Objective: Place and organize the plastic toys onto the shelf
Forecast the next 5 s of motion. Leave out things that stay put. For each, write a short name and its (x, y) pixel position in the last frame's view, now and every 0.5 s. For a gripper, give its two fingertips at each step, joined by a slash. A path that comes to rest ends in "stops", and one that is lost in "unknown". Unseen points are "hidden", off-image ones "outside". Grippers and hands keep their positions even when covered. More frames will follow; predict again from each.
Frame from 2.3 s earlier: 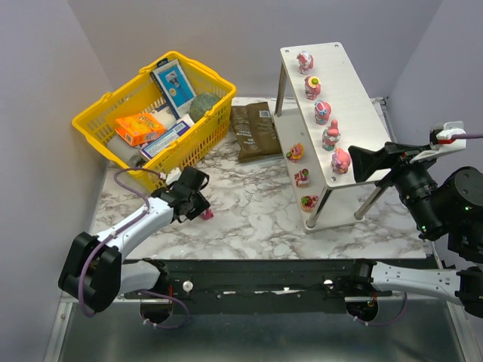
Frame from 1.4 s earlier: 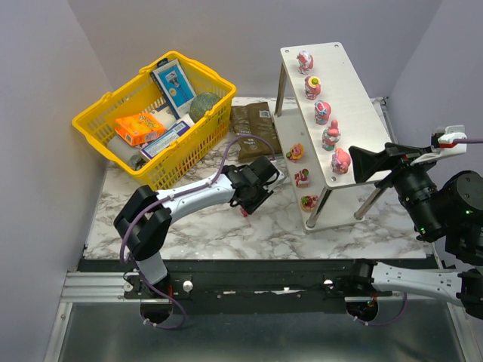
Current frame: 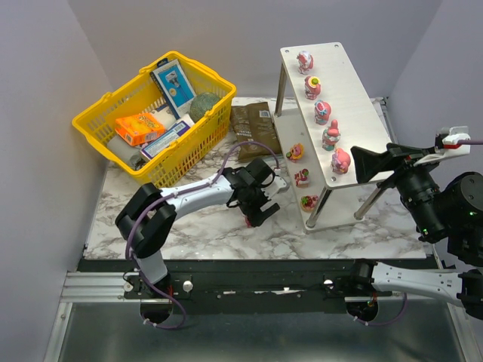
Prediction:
small pink bear toy: (250, 220) (249, 218) (248, 217) hidden hidden hidden (248, 207) (249, 203) (248, 202) (249, 202) hidden
robot's left gripper: (249, 206)/(260, 225) (235, 209)/(255, 221) (234, 216)/(256, 224) (230, 218)/(244, 222) (228, 218)/(238, 220) (229, 218)/(241, 220) (236, 211)/(244, 213) (235, 201)/(241, 201) (222, 200)/(232, 200) (233, 193)/(253, 200) (244, 195)/(260, 203)

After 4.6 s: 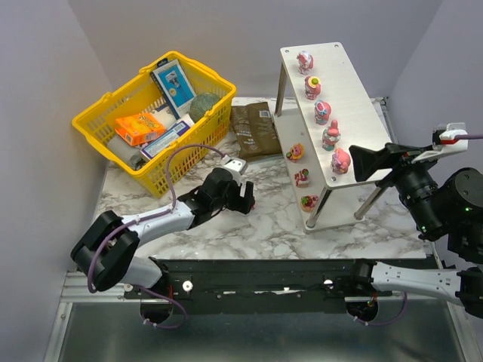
robot's left gripper: (236, 194)/(254, 202) (245, 196)/(260, 204) (246, 197)/(259, 204) (247, 198)/(256, 202) (262, 166)/(270, 171) (271, 144)/(279, 150) (274, 137)/(281, 142) (277, 134)/(284, 139) (279, 133)/(286, 138) (280, 132)/(288, 137) (281, 131)/(289, 136)
robot's right gripper: (353, 145)/(386, 142) (351, 145)/(384, 142) (351, 145)/(384, 142) (352, 144)/(385, 142) (355, 144)/(388, 142) (361, 141)/(395, 140) (364, 140)/(398, 140) (364, 140)/(399, 140) (367, 140)/(401, 140) (368, 141)/(402, 141) (371, 141)/(405, 142)

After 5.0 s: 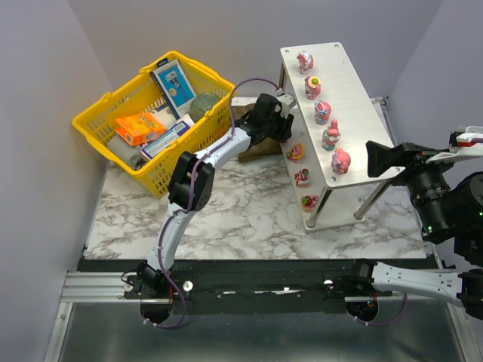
robot's left gripper: (281, 131)/(289, 136) (281, 131)/(291, 136) (282, 131)/(289, 136) (279, 131)/(287, 136) (279, 129)/(287, 133) (282, 129)/(291, 134) (281, 128)/(293, 134) (277, 129)/(295, 138) (275, 130)/(293, 140) (270, 134)/(286, 143) (269, 134)/(284, 142)

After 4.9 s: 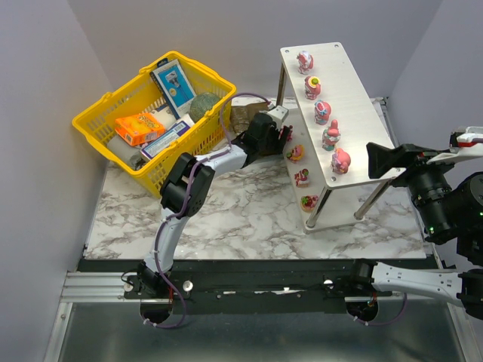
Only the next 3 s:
robot's left gripper: (269, 134)/(284, 142) (270, 134)/(281, 140) (271, 133)/(281, 138) (264, 134)/(280, 141) (242, 113)/(267, 119) (214, 142)/(240, 147) (201, 148)/(228, 154)

